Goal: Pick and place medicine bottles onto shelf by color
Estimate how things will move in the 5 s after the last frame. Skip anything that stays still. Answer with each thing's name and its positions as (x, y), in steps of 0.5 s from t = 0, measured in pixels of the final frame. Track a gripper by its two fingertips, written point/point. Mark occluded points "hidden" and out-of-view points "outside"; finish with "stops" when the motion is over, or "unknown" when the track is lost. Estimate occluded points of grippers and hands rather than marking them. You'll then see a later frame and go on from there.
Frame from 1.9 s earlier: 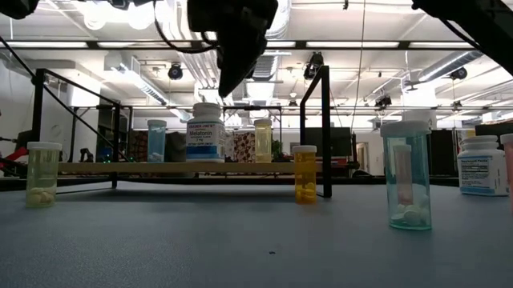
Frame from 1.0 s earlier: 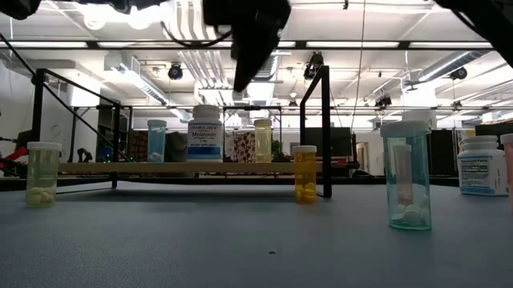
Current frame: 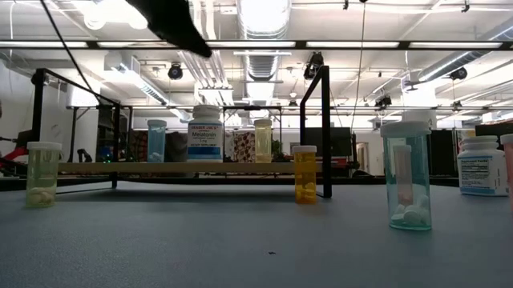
robot's left gripper: (207, 58)/(208, 57) (213, 100)/(213, 99) (215, 117)/(215, 116) (215, 114)/(214, 113) (215, 113)/(214, 112) (215, 77)/(214, 76) (201, 94)/(199, 93) (195, 99)/(194, 99) (193, 105)/(192, 104) (233, 31)/(232, 30) outside
robot's right gripper: outside outside (352, 3)/(352, 3) (352, 3)/(352, 3) (352, 4)/(352, 4) (352, 4)/(352, 4) (352, 4)/(352, 4) (352, 4)/(352, 4) (352, 4)/(352, 4) (353, 3)/(353, 3) (413, 45)/(413, 45)

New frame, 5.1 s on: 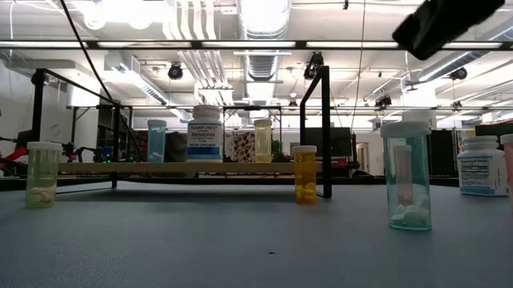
pink pill bottle: (404, 175) (404, 175) (404, 175) (404, 175) (408, 162) (414, 91) hidden hidden (254, 50) (252, 86) (251, 123)
robot's right gripper: (419, 54)/(419, 54) (412, 107)/(398, 113) (414, 154)/(392, 153) (407, 158)/(395, 157) (408, 154)/(398, 154) (422, 72)/(413, 81) outside outside (247, 55)/(250, 60) (244, 110)/(247, 111) (248, 124)/(250, 125)

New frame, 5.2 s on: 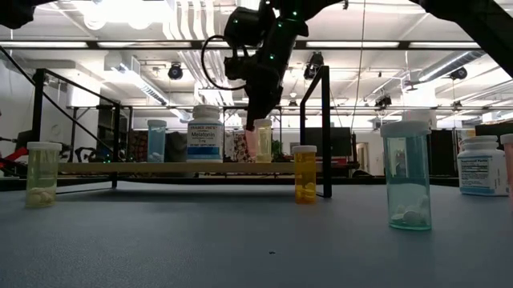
pink pill bottle: (251, 138) (256, 140) (260, 143) stops
robot's left gripper: outside outside outside outside outside outside (184, 36)/(186, 32) (87, 101)/(93, 98) (44, 132)/(68, 130) (43, 147)/(67, 145) (34, 153)/(52, 153)
robot's right gripper: (250, 130)/(251, 131) (250, 137)/(252, 138) (252, 120)/(255, 122) (268, 94)/(268, 94) (314, 22)/(314, 22) (356, 7)/(355, 7) (379, 24)/(379, 24) (383, 23)/(383, 24) (385, 28)/(385, 28) stops

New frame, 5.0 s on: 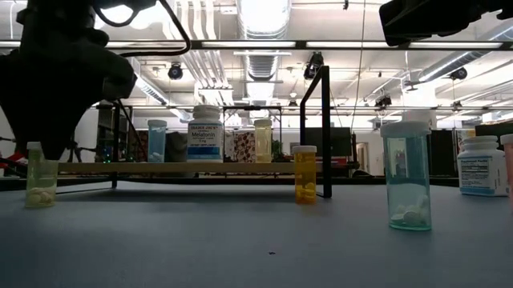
pale yellow-green pill bottle: (42, 174) (37, 126) hidden (191, 56) (172, 126) (175, 134) (174, 141) (174, 146) stops
robot's left gripper: (34, 153)/(52, 153) (34, 102)/(44, 95) outside (183, 53)/(187, 50) (166, 115)/(170, 115) (172, 122)/(177, 122) (165, 131)/(169, 132) (169, 132)/(173, 132) (168, 132)/(173, 132) (166, 122)/(171, 121) (157, 131)/(158, 131)

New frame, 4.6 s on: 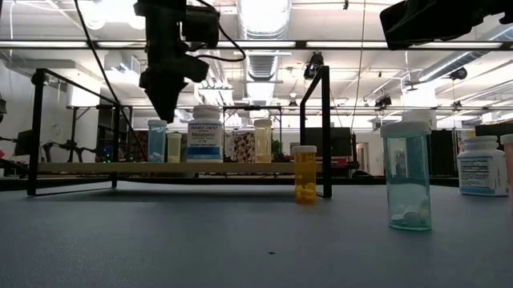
robot's left gripper: (162, 121)/(166, 120) (158, 131)/(160, 131) (166, 131)/(168, 131) (203, 91)/(206, 89) outside outside outside outside outside stops
robot's right gripper: (389, 39)/(388, 39) (389, 39)/(388, 39) (389, 39)/(388, 39) (389, 38)/(388, 39) (388, 37)/(388, 38) (372, 20)/(365, 26) (371, 27)/(356, 45) (379, 85)/(364, 98) (327, 122)/(323, 126) (313, 139)/(313, 139) (305, 159)/(307, 154)

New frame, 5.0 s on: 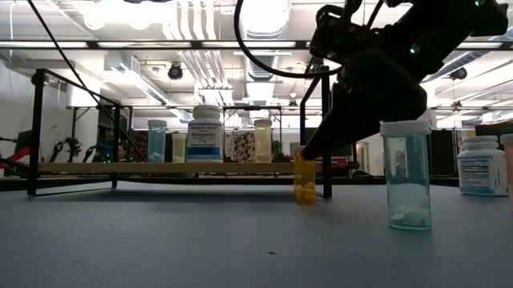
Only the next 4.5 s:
orange pill bottle: (305, 174) (305, 174) (304, 172) (281, 73) (261, 52) (229, 84) (196, 113) (185, 134) (182, 136) (181, 143)
robot's right gripper: (305, 159)/(307, 154) (301, 156)/(303, 152) (301, 149)/(303, 148) (281, 29)/(282, 36) (253, 32)/(257, 36) (227, 69)/(231, 71) (193, 99)/(199, 101) (183, 120)/(189, 120) (179, 121)/(186, 122) (177, 128)/(187, 128)

